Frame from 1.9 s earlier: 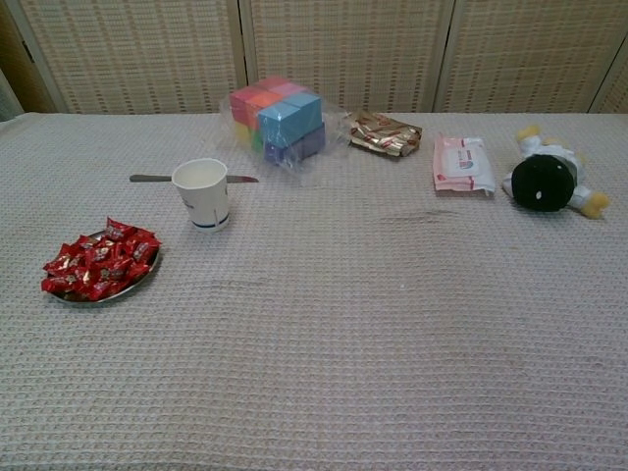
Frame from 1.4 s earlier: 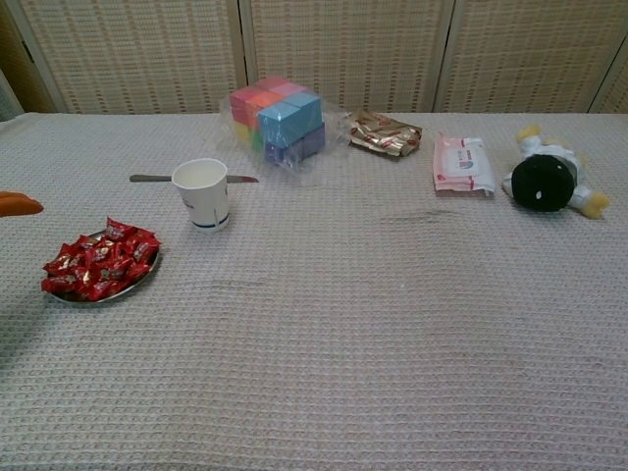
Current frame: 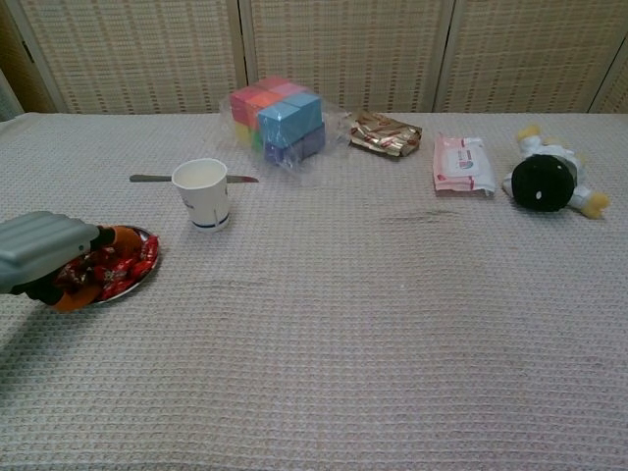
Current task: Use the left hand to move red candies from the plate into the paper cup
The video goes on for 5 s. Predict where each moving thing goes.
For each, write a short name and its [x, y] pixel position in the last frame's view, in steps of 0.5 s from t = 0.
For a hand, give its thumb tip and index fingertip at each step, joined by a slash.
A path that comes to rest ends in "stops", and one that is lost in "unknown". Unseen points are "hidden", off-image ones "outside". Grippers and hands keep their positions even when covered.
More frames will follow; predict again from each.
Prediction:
red wrapped candy: [149, 249] [148, 319] [148, 315] stops
red wrapped candy: [65, 282] [57, 287] [37, 314] [38, 316] [38, 316] [38, 316] [38, 316] [38, 316] [39, 311] stops
red wrapped candy: [116, 272] [106, 276] [114, 287] [130, 298] [135, 297] stops
red wrapped candy: [102, 256] [101, 258] [100, 246] [123, 203] [175, 162] hidden hidden hidden hidden hidden hidden
red wrapped candy: [81, 277] [78, 276] [80, 273] [81, 272] [81, 272] [81, 272] [81, 272] [82, 272] [80, 272] [66, 279] [46, 282]
red wrapped candy: [74, 263] [71, 265] [63, 265] [62, 264] [62, 264] [62, 264] [62, 264] [62, 264] [60, 267] [52, 272] [38, 272]
left hand: [100, 287]/[138, 246] [104, 287]/[122, 269] [104, 261]/[111, 259] [125, 212]/[132, 210] [176, 169]/[181, 166] [203, 170]/[226, 137] [181, 180]/[213, 131] [84, 265]/[130, 199] [62, 291]/[100, 245] [64, 297]/[86, 274] [70, 291]/[77, 280]

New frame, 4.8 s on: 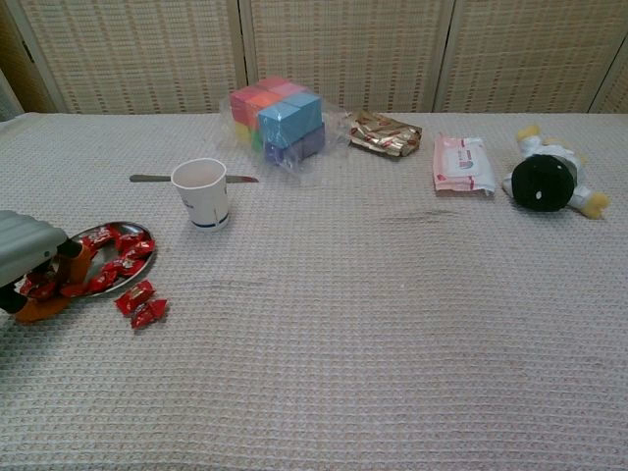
red wrapped candy: [67, 288] [69, 271] [140, 206] [201, 166] [214, 161] [206, 168] [211, 168] [218, 169] hidden hidden hidden
red wrapped candy: [46, 287] [47, 275] [123, 205] [186, 165] [199, 159] [191, 166] [196, 166] [201, 165] hidden hidden hidden
red wrapped candy: [41, 276] [32, 267] [109, 198] [174, 159] [190, 155] [182, 161] [186, 159] [188, 158] [185, 154] [192, 157] [204, 166]
left hand: [68, 299]/[76, 284] [74, 280]/[78, 275] [143, 214]/[151, 205] [203, 174]/[207, 165] [215, 169]/[219, 161] [206, 177]/[211, 168] [210, 177]/[219, 166] [214, 177]/[225, 163] [210, 171]/[225, 156] [212, 175]/[233, 154] [218, 182]/[247, 149]

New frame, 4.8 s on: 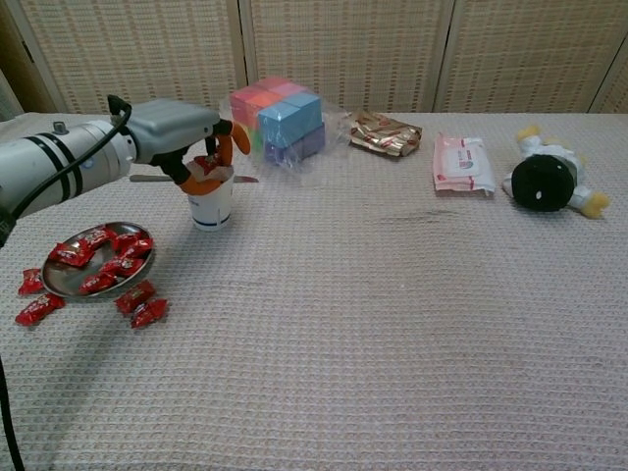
round metal plate: [98, 259] [98, 259] [98, 259] [98, 259] [98, 259] [94, 260] [85, 264] [85, 264] [88, 263] [117, 243] [117, 243]
red wrapped candy: [40, 309] [40, 309] [40, 309] [40, 309] [40, 309] [36, 309] [26, 311] [26, 312] [30, 309] [73, 299] [71, 301]
red wrapped candy: [31, 282] [31, 282] [31, 282] [31, 282] [31, 282] [28, 284] [19, 287] [18, 287] [19, 287] hidden hidden
red wrapped candy: [206, 163] [201, 173] stops
left hand: [221, 183]/[247, 153] [211, 180]/[245, 142] [129, 232]/[172, 180] [39, 293]/[84, 237] [32, 312]/[69, 262] [49, 315]/[77, 273] [46, 314]/[71, 283] [26, 317]/[53, 278] [17, 324]/[64, 263] [61, 315]/[105, 254] [63, 318]/[95, 286]

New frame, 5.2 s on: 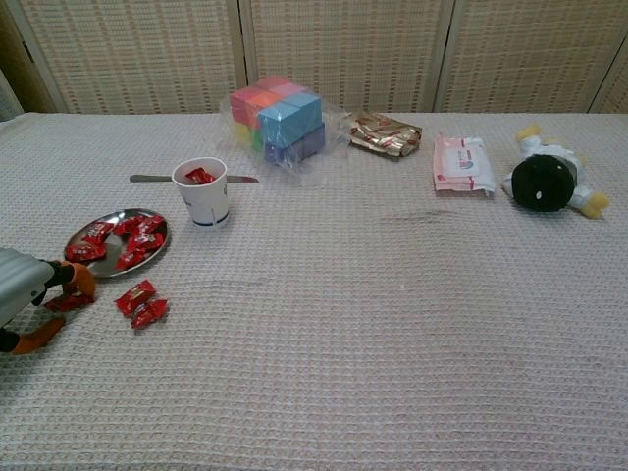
red wrapped candy: [148, 313] [148, 313] [148, 313] [148, 313] [148, 313] [148, 313] [148, 313] [145, 311] [129, 311] [113, 307] [99, 302]
red wrapped candy: [70, 301] [53, 305] [78, 242] [184, 174] [209, 154] [201, 175] stops
red wrapped candy: [135, 297] [135, 297] [135, 297] [135, 297] [135, 297] [135, 297] [135, 297] [135, 297] [132, 295] [117, 289] [89, 293]
left hand: [64, 319]/[91, 296] [67, 315]/[77, 301] [91, 255]/[100, 242] [190, 185]/[197, 176] [216, 171]/[223, 158] [196, 162]/[214, 140] [182, 284]/[223, 242] [170, 316]/[211, 274] [152, 322]/[181, 291] [129, 317]/[151, 291] [121, 314]/[125, 303]

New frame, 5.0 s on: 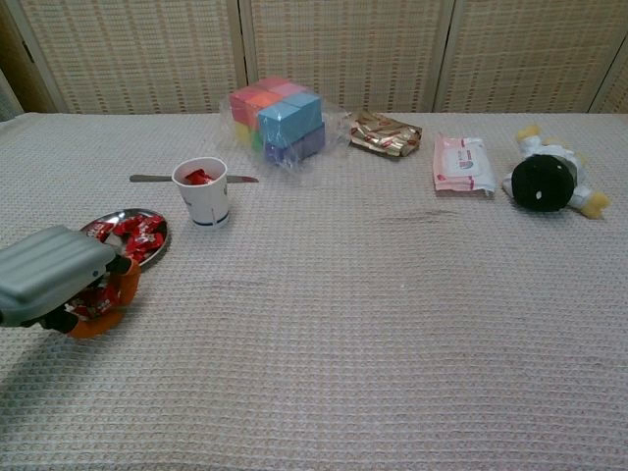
red wrapped candy: [99, 302] [100, 275] [139, 214] [191, 175] [202, 161] [198, 178] stops
red wrapped candy: [89, 293] [86, 268] [112, 280] [112, 280] [112, 280] [112, 280] [112, 280] [113, 279] [113, 280] [97, 289] [89, 297]
left hand: [121, 314]/[125, 303] [123, 286]/[124, 280] [162, 226]/[162, 219] [205, 184]/[208, 178] [215, 169]/[220, 158] [198, 177]/[222, 155] [123, 240]/[151, 212] [103, 286]/[130, 259] [107, 288]/[129, 266] [95, 299]/[109, 284] [89, 306]/[101, 295]

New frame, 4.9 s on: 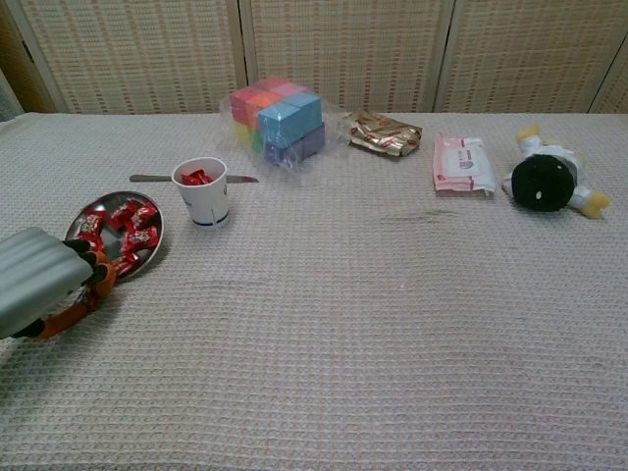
round metal plate: [114, 237] [129, 242] stops
red wrapped candy: [90, 297] [85, 297] [86, 277] [134, 171] [205, 150] [206, 175] stops
red wrapped candy: hidden hidden hidden [22, 284] [22, 284] [22, 284] [22, 284] [22, 284] [16, 285] [22, 267] [98, 185]
left hand: [89, 306]/[102, 295] [87, 306]/[99, 295] [90, 285]/[97, 277] [138, 179]/[143, 173] [211, 158]/[213, 151] [183, 180]/[208, 153] [70, 250]/[107, 210] [25, 292]/[64, 249] [24, 299]/[50, 271] [42, 277]/[48, 265] [122, 192]/[126, 183]

